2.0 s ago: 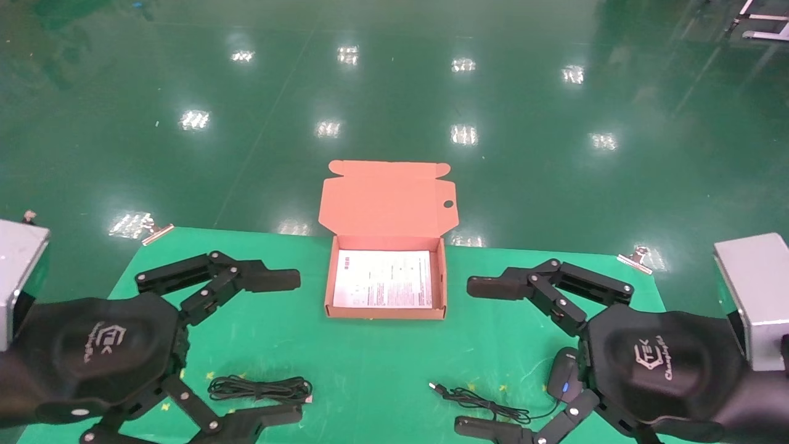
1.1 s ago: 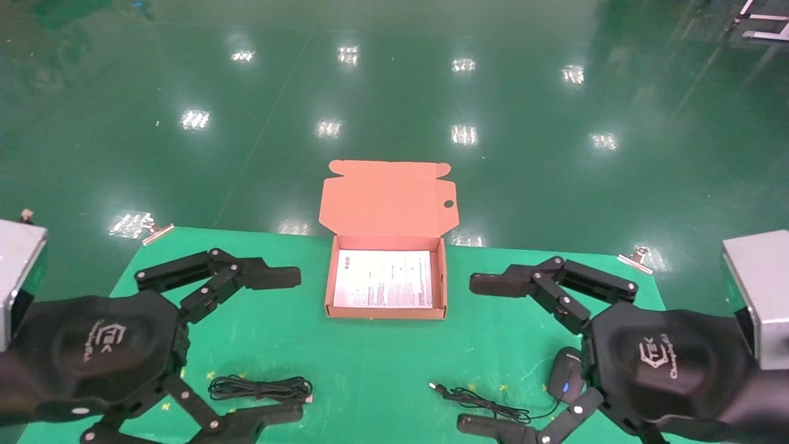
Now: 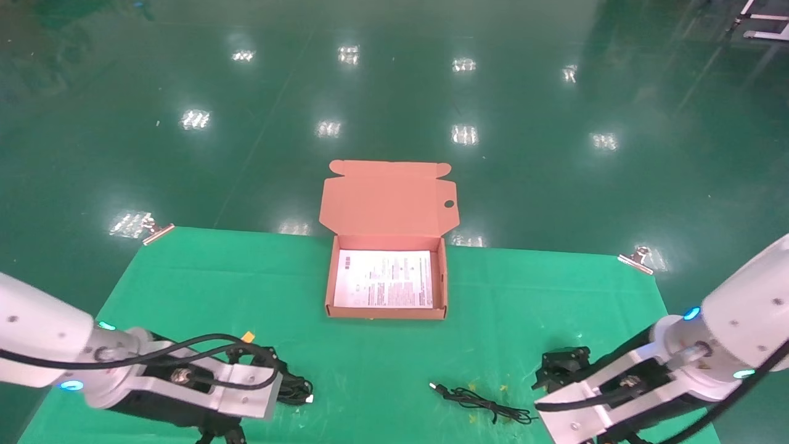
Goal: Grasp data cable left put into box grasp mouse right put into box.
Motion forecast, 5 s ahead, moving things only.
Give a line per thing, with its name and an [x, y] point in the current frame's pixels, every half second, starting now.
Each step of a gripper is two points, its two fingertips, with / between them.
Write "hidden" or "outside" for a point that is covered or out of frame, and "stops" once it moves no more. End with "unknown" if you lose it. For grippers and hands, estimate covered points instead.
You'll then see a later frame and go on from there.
bundled black data cable: [260, 390] [260, 390] [260, 390] [260, 390] [260, 390] [260, 390] [262, 391] [262, 390] [261, 368] [263, 284] [291, 207]
black wired mouse: [568, 375] hidden hidden hidden hidden hidden hidden hidden [567, 368] [558, 321] [481, 199]
robot's left gripper: outside/[293, 396] [252, 437]/[259, 381] [258, 424]/[256, 375] [261, 421]/[259, 374] [258, 430]/[258, 383] [260, 424]/[259, 383] [262, 414]/[262, 391] [263, 406]/[263, 399] [263, 371]/[263, 366] [261, 302]/[261, 298] [281, 227]/[281, 222]
robot's right gripper: outside/[534, 406] outside/[524, 389] [524, 434]/[508, 380] [509, 430]/[497, 379] [508, 429]/[497, 380] [507, 426]/[497, 382] [502, 417]/[497, 392] [499, 408]/[498, 401] [508, 364]/[508, 361] [538, 268]/[538, 265] [493, 148]/[493, 145]

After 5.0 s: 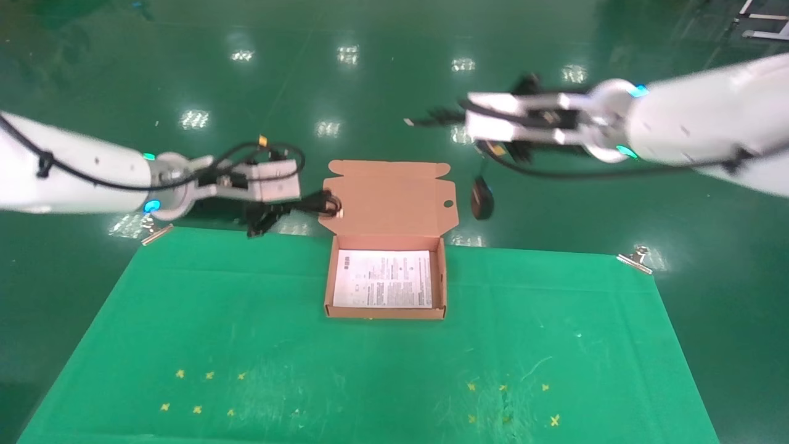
bundled black data cable: [291, 207] [293, 143] [263, 142] [197, 170] [187, 173] [189, 173] [189, 173] [196, 175] [230, 189] [321, 217] [383, 246]
black wired mouse: [481, 199] [398, 147] [397, 170] [387, 207] [370, 254] [366, 272] [372, 279] stops
robot's left gripper: [281, 227]/[281, 222] [288, 157]/[287, 153] [253, 152]/[251, 148] [196, 175]/[194, 170] [181, 182]/[179, 177] [180, 182]/[179, 178] [180, 183]/[178, 178] [181, 183]/[179, 178] [215, 194]/[214, 190] [318, 221]/[317, 217] [378, 253]/[377, 249]
robot's right gripper: [493, 148]/[493, 145] [414, 67]/[414, 64] [389, 80]/[389, 77] [381, 136]/[381, 133] [363, 184]/[363, 182] [386, 232]/[386, 229] [392, 257]/[393, 255] [389, 261]/[389, 259] [405, 265]/[406, 259] [475, 254]/[480, 230] [548, 288]/[555, 242]

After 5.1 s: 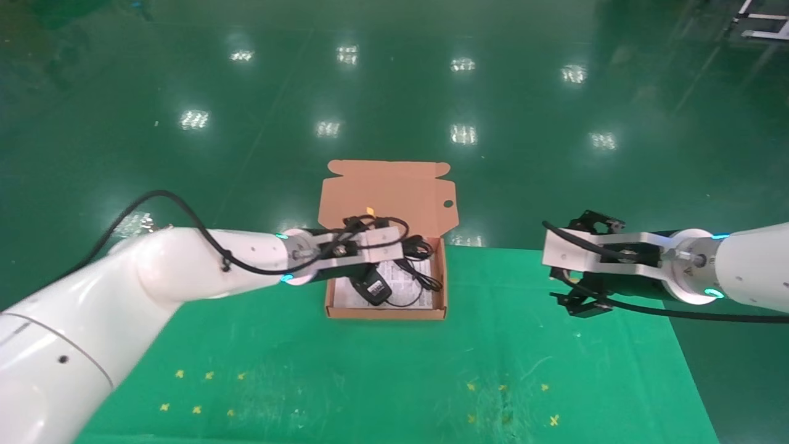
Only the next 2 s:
bundled black data cable: [390, 250] [391, 257] [391, 291] stops
robot's left gripper: [380, 255]/[380, 251] [385, 262]/[384, 256] [384, 230]/[381, 215] [379, 186]/[367, 155] [378, 228]/[358, 186]
robot's right gripper: [552, 289]/[559, 242] [556, 291]/[564, 240] [559, 269]/[565, 218] [566, 257]/[568, 204] [517, 323]/[523, 269]

